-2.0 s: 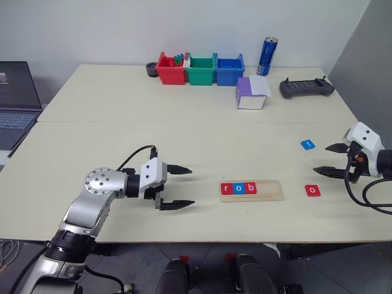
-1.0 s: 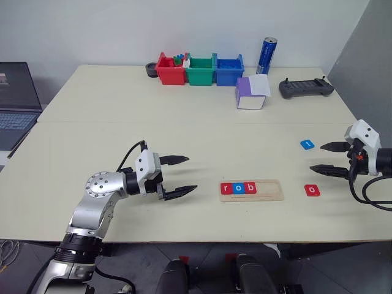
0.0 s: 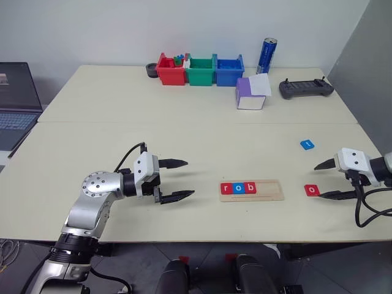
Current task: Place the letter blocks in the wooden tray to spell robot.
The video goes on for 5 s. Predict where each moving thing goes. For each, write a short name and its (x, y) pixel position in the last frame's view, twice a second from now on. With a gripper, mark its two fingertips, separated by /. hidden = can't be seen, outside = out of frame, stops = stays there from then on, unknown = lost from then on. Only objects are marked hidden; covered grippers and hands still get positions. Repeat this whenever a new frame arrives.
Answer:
red letter o block: (312, 190) (312, 190) (310, 190) (309, 190) (282, 182) (267, 186) (265, 186) (263, 186) (261, 186) stops
right gripper: (314, 169)/(317, 195) (312, 175)/(317, 201) (308, 179)/(312, 200) (306, 183)/(309, 197) (279, 176)/(282, 190) (264, 179)/(268, 193) (262, 179)/(266, 193) (260, 179)/(264, 193) (258, 180)/(262, 193) (257, 179)/(259, 194) (258, 172)/(262, 194)

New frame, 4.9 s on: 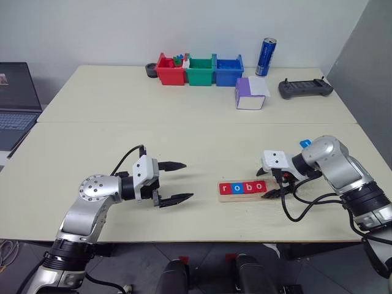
right gripper: (256, 175)/(261, 197) (264, 157)/(265, 181) (261, 170)/(261, 172) (258, 175)/(258, 177) (257, 181)/(257, 183) (271, 170)/(271, 171) (331, 147)/(321, 157) (326, 139)/(308, 147) (320, 135)/(303, 140) (318, 137)/(300, 143) (317, 138)/(300, 145)

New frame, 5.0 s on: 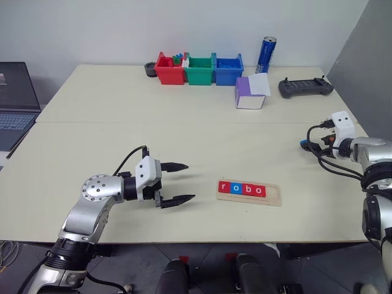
blue letter t block: (307, 145) (307, 145) (305, 144) (313, 143) (324, 175) (323, 185) stops
right gripper: (317, 138)/(300, 145) (315, 138)/(299, 145) (311, 141)/(294, 147) (318, 141)/(306, 146) (328, 173)/(319, 177) (329, 182)/(316, 187) (334, 180)/(315, 187) (331, 171)/(325, 190) (325, 168)/(328, 192) (327, 170)/(330, 194) (328, 170)/(330, 194)

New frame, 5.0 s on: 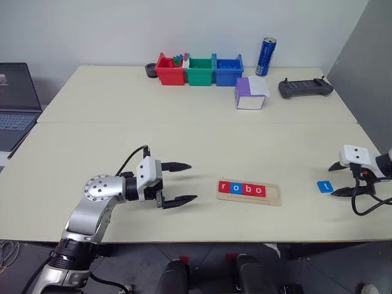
blue letter t block: (325, 186) (325, 186) (325, 186) (309, 184) (292, 182) (280, 188) (273, 192) (272, 192) (273, 191) (275, 188) (275, 188)
red letter r block: (224, 187) (224, 187) (224, 187) (224, 187) (224, 187) (224, 187) (224, 187) (224, 187) (225, 189) (230, 197) (230, 197)
blue letter o block: (236, 188) (236, 188) (236, 188) (236, 188) (236, 188) (236, 188) (236, 188) (236, 188) (237, 189) (241, 195) (241, 195)
right gripper: (328, 170)/(330, 194) (328, 170)/(330, 194) (325, 171)/(327, 195) (307, 173)/(310, 192) (289, 174)/(293, 190) (277, 182)/(279, 195) (269, 185)/(271, 198) (269, 185)/(271, 198) (269, 184)/(271, 200) (273, 175)/(274, 200) (294, 153)/(287, 176)

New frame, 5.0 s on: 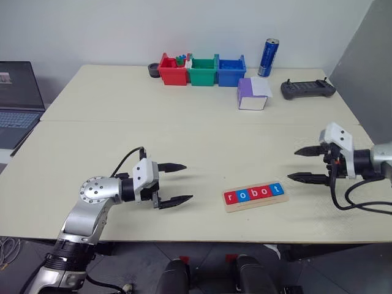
red letter o block: (263, 190) (263, 190) (263, 190) (263, 190) (263, 190) (261, 190) (257, 190) (252, 188) (256, 184) (252, 184) (251, 185)
blue letter t block: (275, 188) (275, 188) (275, 188) (275, 188) (275, 188) (272, 188) (269, 188) (265, 188) (268, 184) (264, 184) (263, 186)
wooden tray: (254, 195) (254, 195) (254, 195) (254, 195) (254, 195) (251, 195) (247, 194) (243, 192) (246, 186) (242, 186) (241, 187)
red letter r block: (230, 197) (230, 197) (230, 197) (230, 197) (230, 197) (226, 196) (222, 193) (218, 189) (222, 181) (218, 182) (216, 182)
blue letter o block: (241, 195) (241, 195) (241, 195) (241, 195) (241, 195) (238, 194) (234, 192) (230, 189) (233, 182) (229, 182) (228, 183)
red letter b block: (252, 192) (252, 192) (252, 192) (252, 192) (252, 192) (249, 192) (246, 191) (241, 188) (245, 183) (241, 183) (239, 184)
right gripper: (294, 153)/(287, 176) (292, 167)/(288, 191) (284, 171)/(288, 198) (271, 175)/(281, 202) (268, 179)/(277, 205) (264, 179)/(272, 203) (261, 180)/(268, 203) (258, 179)/(262, 202) (263, 175)/(263, 197) (260, 175)/(260, 197) (259, 173)/(261, 198)

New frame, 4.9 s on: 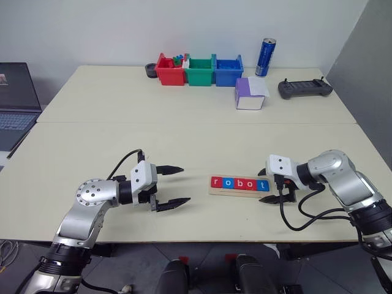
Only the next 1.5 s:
left gripper: (184, 170)/(190, 198) (184, 170)/(190, 198) (156, 157)/(167, 184) (111, 136)/(127, 159)
right gripper: (257, 175)/(258, 200) (268, 163)/(269, 188) (323, 154)/(318, 179) (340, 151)/(336, 175)

